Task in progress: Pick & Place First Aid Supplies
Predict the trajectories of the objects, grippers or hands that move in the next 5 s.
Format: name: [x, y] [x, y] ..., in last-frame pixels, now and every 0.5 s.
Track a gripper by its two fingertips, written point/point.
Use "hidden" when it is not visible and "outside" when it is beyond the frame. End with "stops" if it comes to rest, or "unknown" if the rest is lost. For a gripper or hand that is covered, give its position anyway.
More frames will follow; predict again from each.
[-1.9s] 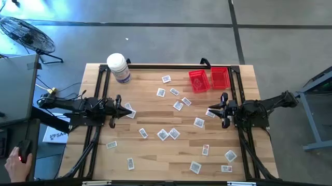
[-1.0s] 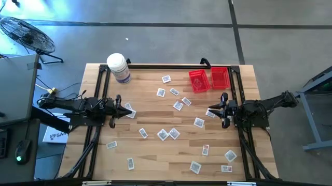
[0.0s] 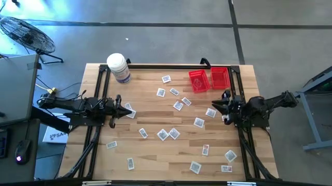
robot's right gripper: [212, 104]/[212, 102] [211, 101]/[211, 99] [197, 110]/[197, 108] [177, 121]/[178, 119] [191, 124]/[193, 122] [202, 123]/[206, 120] [202, 120]/[205, 118] stops

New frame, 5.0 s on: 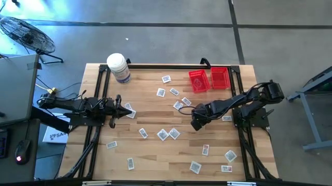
robot's right gripper: [202, 121]/[203, 120] [202, 120]/[205, 118] [204, 120]/[205, 118] [203, 120]/[204, 119] [204, 120]/[204, 120] [202, 115]/[202, 115] [201, 85]/[201, 85] [201, 81]/[201, 81] [199, 83]/[201, 82] [198, 84]/[201, 82] [198, 109]/[200, 107]

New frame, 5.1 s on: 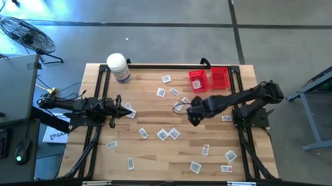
robot's right gripper: [200, 112]/[202, 110] [203, 119]/[205, 117] [213, 111]/[215, 110] [211, 115]/[213, 113] [203, 118]/[206, 115] [205, 116]/[207, 112] [206, 115]/[208, 113] [207, 114]/[208, 113] [204, 111]/[204, 111] [194, 83]/[194, 83] [197, 83]/[197, 83]

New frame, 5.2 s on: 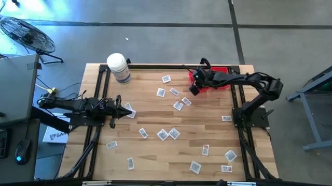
robot's right gripper: [197, 83]/[197, 82] [186, 86]/[188, 83] [173, 105]/[174, 102] [178, 101]/[179, 97] [176, 103]/[178, 100] [177, 103]/[179, 100] [176, 98]/[176, 98] [195, 75]/[195, 75] [196, 79]/[197, 79] [191, 75]/[193, 73] [161, 89]/[162, 86]

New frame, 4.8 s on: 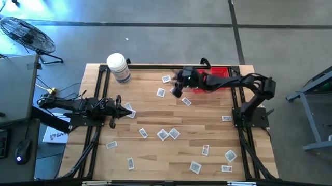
white square sachet: [161, 92] [161, 92] [161, 93] [161, 98] [160, 103] hidden hidden [162, 103] [163, 103] hidden hidden
robot's right gripper: [169, 83]/[171, 80] [161, 94]/[162, 91] [161, 98]/[163, 94] [163, 104]/[164, 100] [160, 109]/[161, 105] [160, 112]/[161, 108] [164, 108]/[166, 105] [165, 106]/[165, 106] [168, 105]/[168, 105] [187, 84]/[187, 84] [197, 78]/[197, 78]

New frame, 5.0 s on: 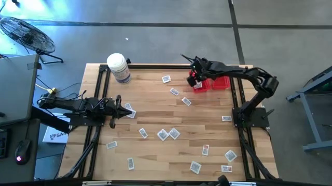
robot's right gripper: [197, 78]/[197, 78] [199, 83]/[200, 82] [180, 77]/[183, 75] [166, 79]/[168, 76] [171, 83]/[172, 80] [169, 84]/[171, 81] [165, 79]/[168, 78] [165, 79]/[169, 78] [163, 81]/[166, 79] [169, 80]/[169, 79] [168, 79]/[168, 79]

